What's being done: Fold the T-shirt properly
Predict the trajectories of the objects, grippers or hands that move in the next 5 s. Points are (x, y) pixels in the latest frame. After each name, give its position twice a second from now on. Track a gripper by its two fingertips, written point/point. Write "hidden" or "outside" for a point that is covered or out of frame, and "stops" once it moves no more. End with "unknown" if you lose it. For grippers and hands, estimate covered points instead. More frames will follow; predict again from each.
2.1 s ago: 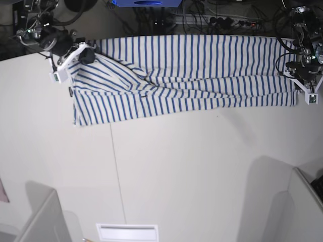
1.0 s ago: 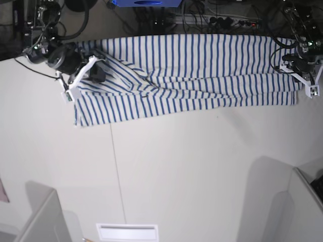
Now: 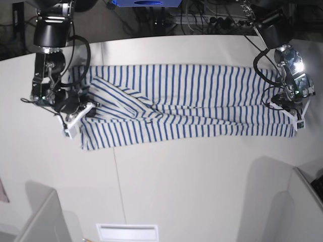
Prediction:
blue and white striped T-shirt: (182, 103) (182, 102) (182, 102) (182, 102) (181, 102) (177, 102) (173, 102) (168, 102) (163, 102) stops
robot's left gripper: (285, 108)/(285, 108) (295, 116)/(295, 116) (313, 106)/(293, 115) (298, 108)/(279, 117) (290, 108)/(289, 109) (285, 105)/(284, 105) (239, 105)/(237, 104) (212, 107)/(210, 106) (203, 118)/(201, 117) (194, 112)/(192, 112) (192, 110)/(190, 109)
robot's right gripper: (91, 116)/(91, 116) (101, 120)/(101, 120) (103, 109)/(103, 109) (104, 109)/(104, 109) (104, 104)/(104, 104) (104, 104)/(104, 104) (104, 104)/(104, 104) (104, 104)/(104, 104) (105, 103)/(105, 103) (105, 100)/(105, 100) (105, 100)/(105, 100)

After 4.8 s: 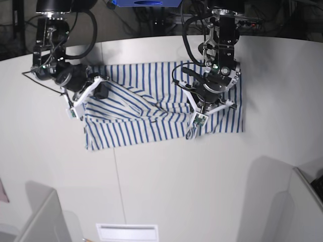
robot's left gripper: (193, 112)/(191, 111) (190, 111)/(188, 110) (183, 115)/(160, 103) (198, 117)/(196, 117) (228, 108)/(228, 108) (203, 93)/(203, 93) (164, 83)/(164, 83) (195, 86)/(195, 86) (278, 89)/(278, 89) (301, 78)/(301, 78) (280, 92)/(280, 92)
robot's right gripper: (105, 100)/(105, 100) (105, 100)/(105, 100) (105, 100)/(105, 100) (104, 100)/(104, 100) (107, 100)/(107, 100) (106, 101)/(106, 101) (106, 103)/(106, 103) (88, 113)/(88, 113) (92, 131)/(71, 129) (91, 118)/(74, 115) (113, 116)/(98, 113)

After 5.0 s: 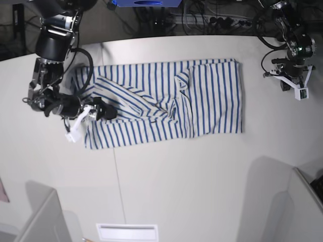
blue and white striped T-shirt: (161, 102) (161, 103) (164, 103) (168, 104) (175, 104) (183, 103) (188, 101) (188, 101) stops
robot's left gripper: (280, 92)/(280, 92) (249, 103)/(249, 103) (226, 111)/(226, 111) (214, 114)/(214, 114) (217, 109)/(217, 109) (219, 103)/(219, 103) (224, 100)/(224, 100) (239, 90)/(239, 90) (282, 85)/(282, 85) (287, 84)/(287, 84) (303, 82)/(303, 82)
robot's right gripper: (113, 116)/(98, 113) (101, 111)/(99, 110) (94, 118)/(93, 117) (111, 124)/(110, 124) (148, 121)/(146, 121) (182, 116)/(180, 116) (200, 105)/(199, 106) (205, 97)/(203, 97) (220, 101)/(201, 103) (244, 79)/(226, 90) (203, 121)/(200, 122)

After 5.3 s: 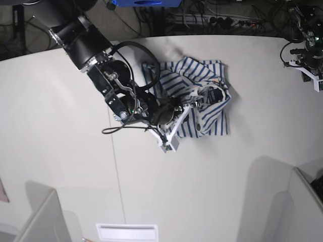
blue and white striped T-shirt: (188, 99) (189, 99) (189, 99) (190, 99) (190, 99) (190, 98) (191, 95) (192, 93) stops
robot's left gripper: (305, 81)/(305, 81) (304, 80)/(304, 80) (304, 80)/(304, 80) (304, 81)/(304, 81) (305, 82)/(305, 82) (316, 75)/(316, 75) (313, 76)/(312, 76) (274, 80)/(274, 80) (267, 88)/(244, 87) (247, 96)/(225, 94) (222, 101)/(203, 101)
robot's right gripper: (186, 121)/(186, 121) (207, 117)/(207, 117) (195, 133)/(195, 133) (186, 112)/(186, 112) (201, 90)/(201, 90) (186, 111)/(186, 111) (220, 69)/(220, 69) (185, 94)/(185, 94) (151, 88)/(151, 88) (152, 83)/(152, 83) (151, 83)/(151, 83)

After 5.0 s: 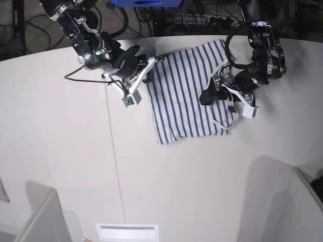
blue and white striped T-shirt: (192, 93) (185, 93) (175, 96) (170, 109) (162, 119) (159, 126) stops
robot's left gripper: (222, 101)/(203, 101) (199, 103)/(196, 102) (183, 112)/(182, 109) (165, 126)/(166, 123) (157, 133)/(158, 130) (145, 159)/(148, 139) (152, 212)/(145, 178) (231, 141)/(230, 141) (258, 82)/(258, 82) (269, 17)/(269, 17) outside
robot's right gripper: (151, 83)/(151, 83) (107, 94)/(107, 94) (70, 83)/(70, 83) (71, 76)/(71, 76) (71, 79)/(71, 78) (71, 80)/(71, 80) (70, 83)/(70, 83) (66, 81)/(66, 81) (60, 56)/(60, 56) outside outside

